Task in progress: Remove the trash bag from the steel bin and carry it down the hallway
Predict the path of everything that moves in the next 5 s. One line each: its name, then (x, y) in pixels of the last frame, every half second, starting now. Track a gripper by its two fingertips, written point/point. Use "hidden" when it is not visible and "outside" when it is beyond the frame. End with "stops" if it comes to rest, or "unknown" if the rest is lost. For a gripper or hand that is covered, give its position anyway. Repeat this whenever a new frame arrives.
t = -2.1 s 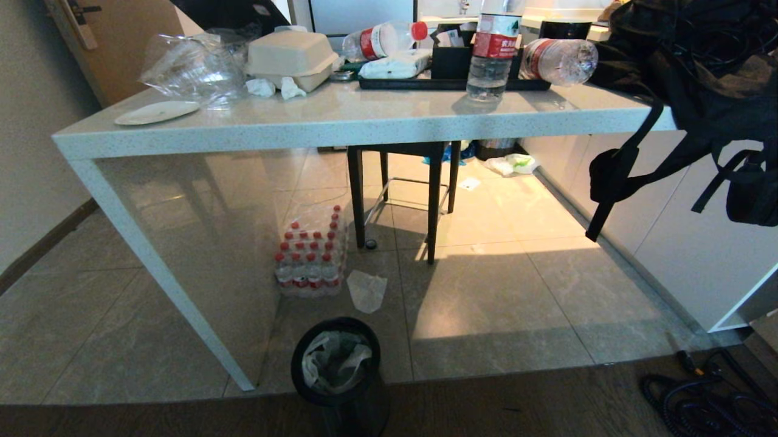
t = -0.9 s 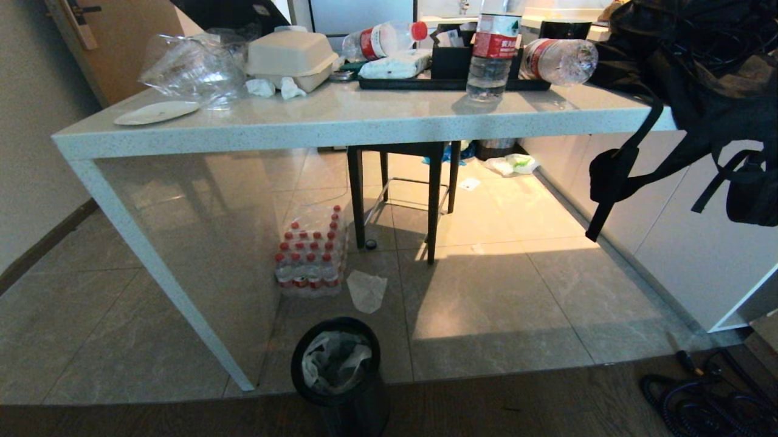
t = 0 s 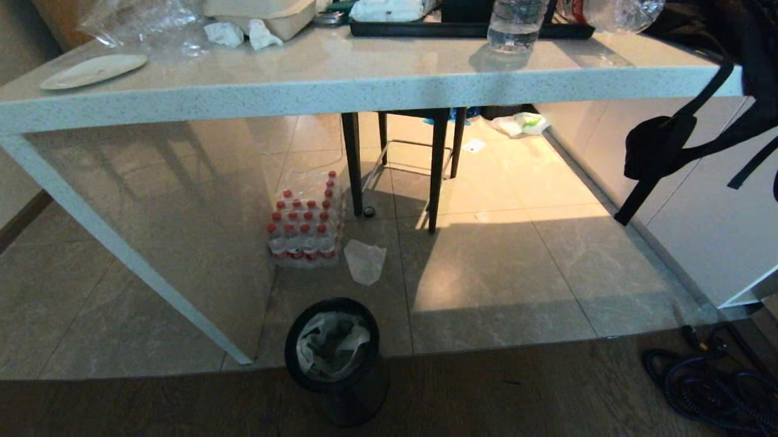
steel bin outer shell with black rim: (337, 362) (333, 346) (331, 340) stops
white plastic trash bag: (332, 346) (330, 336) (328, 332) stops
robot's left gripper: outside outside outside outside outside (66, 341)/(70, 341) (173, 349)/(176, 350) (258, 329)/(260, 329) (287, 316)/(310, 315) (263, 321)/(306, 318) (253, 333)/(302, 327)

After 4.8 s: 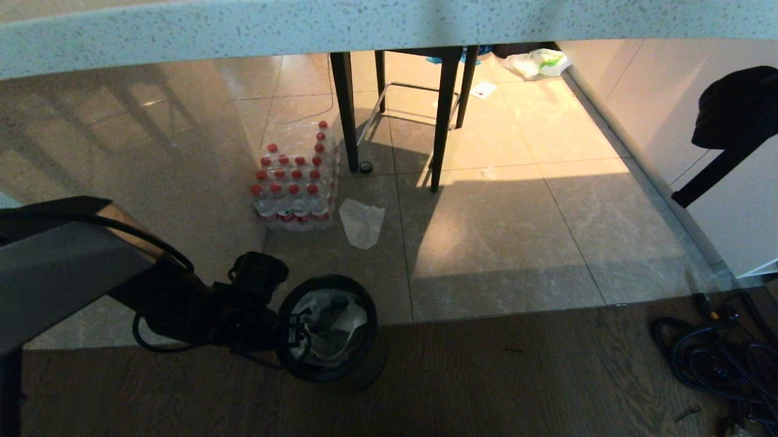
steel bin outer shell with black rim: (329, 334) (329, 334) (329, 334) (329, 336) (324, 338) (303, 337) (269, 334) (222, 332) (182, 329) (162, 316) (157, 306)
white plastic trash bag: (326, 328) (326, 328) (326, 328) (326, 330) (323, 334) (316, 337) (308, 338) (306, 339) (309, 341) (317, 342) (319, 342)
robot's left gripper: (258, 332)/(304, 328) (251, 333)/(300, 327) (254, 337)/(297, 332) (271, 336)/(281, 334) (266, 330)/(278, 329) (238, 337)/(252, 334) (169, 326)/(186, 321) (96, 331)/(116, 324) (42, 333)/(63, 323) (18, 327)/(40, 315) outside/(15, 312)

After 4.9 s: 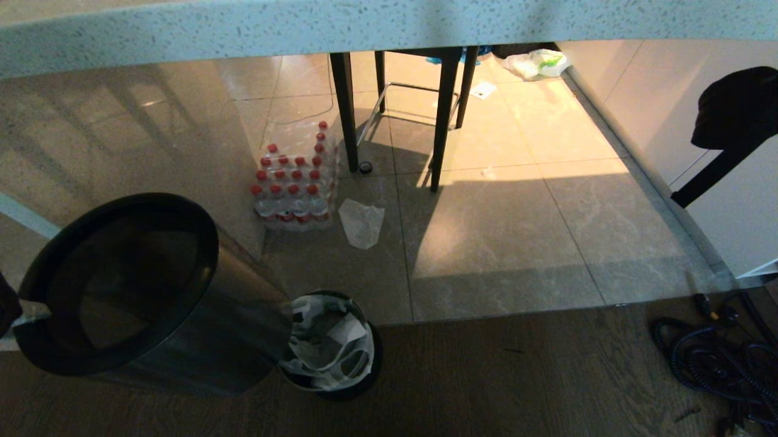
steel bin outer shell with black rim: (152, 297) (169, 328) (187, 358) (188, 387) (178, 414) (184, 425) stops
robot's left gripper: (3, 316)/(23, 303) outside outside (22, 379)/(25, 377) (48, 394)/(51, 392) (45, 384)/(48, 382) (73, 431)/(74, 429) (109, 388)/(111, 387) (188, 348)/(190, 347) (222, 346)/(225, 346) (235, 343)/(238, 342)

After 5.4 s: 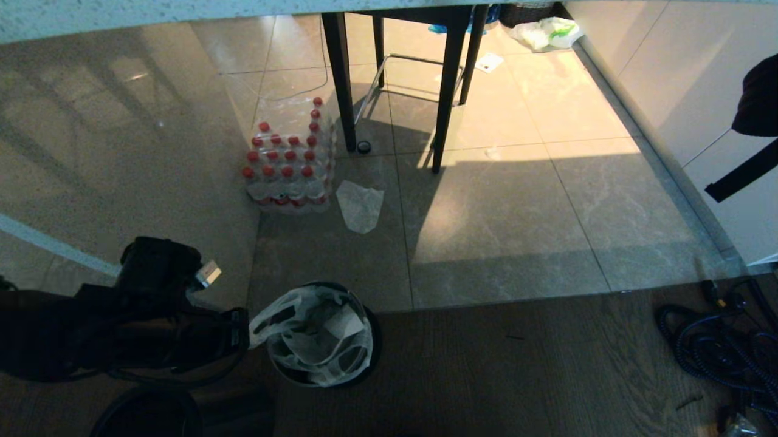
steel bin outer shell with black rim: (181, 420) (192, 372) (191, 363) stops
robot's left gripper: (249, 332)/(251, 331) (243, 322)/(257, 316) (229, 339)/(265, 320) (229, 343)/(270, 320) (230, 339)/(272, 314) (248, 317)/(289, 295) (275, 321)/(321, 306) (308, 338)/(358, 334) (320, 359)/(374, 367) (298, 350)/(354, 361) (285, 341)/(342, 363)

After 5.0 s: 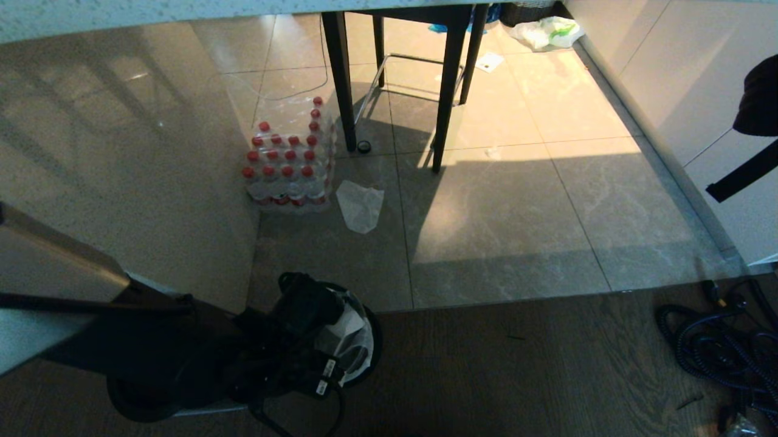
robot's left gripper: (285, 341)/(342, 363) (305, 341)/(357, 377) (318, 345)/(362, 389) (330, 350)/(367, 395) (338, 342)/(371, 382) (324, 332)/(358, 368) (331, 325)/(352, 369) (310, 332)/(326, 381) (314, 335)/(326, 387) (335, 319)/(350, 368) (367, 306)/(391, 343)

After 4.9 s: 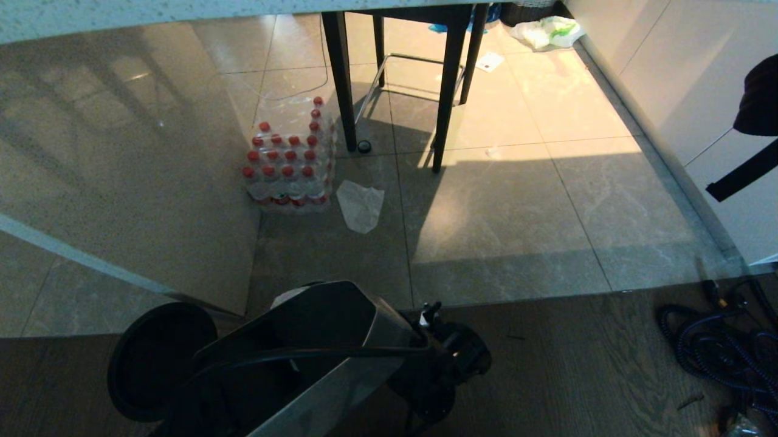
robot's left gripper: (361, 309)/(385, 348) (373, 293)/(400, 323) (348, 293)/(373, 325) (334, 283)/(363, 315) (325, 274)/(357, 306) (291, 265)/(326, 295) (258, 260)/(299, 290) (306, 284)/(340, 322) (353, 302)/(382, 340) (359, 317)/(382, 357) (338, 312)/(360, 350)

